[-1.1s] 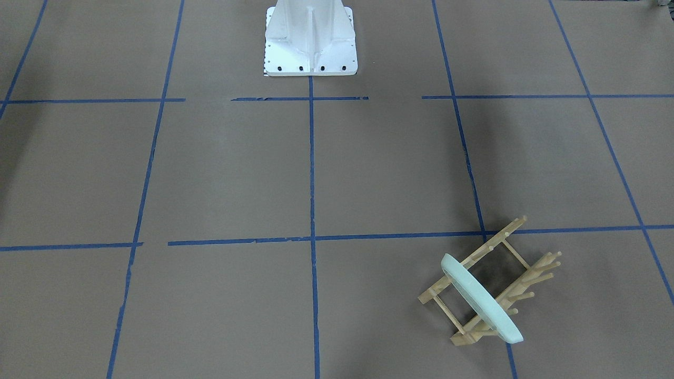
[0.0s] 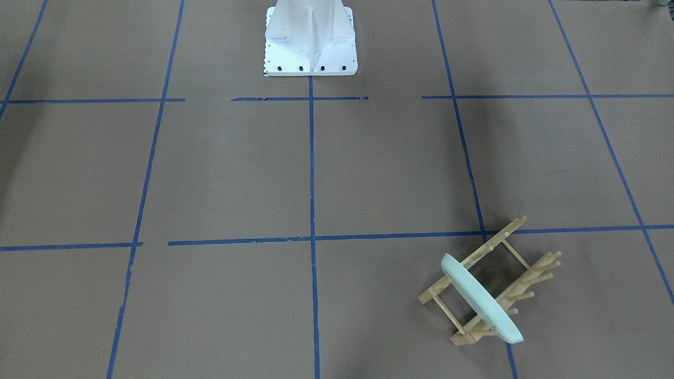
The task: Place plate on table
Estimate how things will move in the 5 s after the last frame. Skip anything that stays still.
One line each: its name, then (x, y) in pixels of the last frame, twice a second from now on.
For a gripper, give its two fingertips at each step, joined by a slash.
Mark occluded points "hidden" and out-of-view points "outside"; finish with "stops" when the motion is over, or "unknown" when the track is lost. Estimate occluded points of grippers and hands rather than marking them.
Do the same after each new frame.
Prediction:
light green plate: (482, 298) (482, 298) (482, 298) (482, 298) (482, 298) (485, 298) (488, 298) (464, 253) (440, 208) (418, 172) (401, 156)
robot's left gripper: outside outside/(656, 184) (600, 261)/(586, 270) (533, 307)/(525, 324) (508, 303)/(500, 323) (492, 293)/(484, 308) (496, 303)/(495, 305) (547, 291)/(547, 292) (502, 223)/(502, 225) (400, 180)/(398, 182) (373, 179)/(371, 181)

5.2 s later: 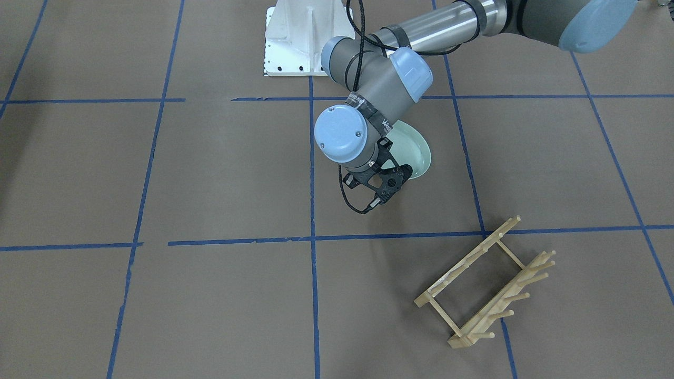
robot's left gripper: (374, 170)/(372, 172) (371, 160)/(369, 162) (379, 176)/(372, 183) (416, 192)/(384, 217) (569, 189)/(522, 202) outside outside outside outside outside outside

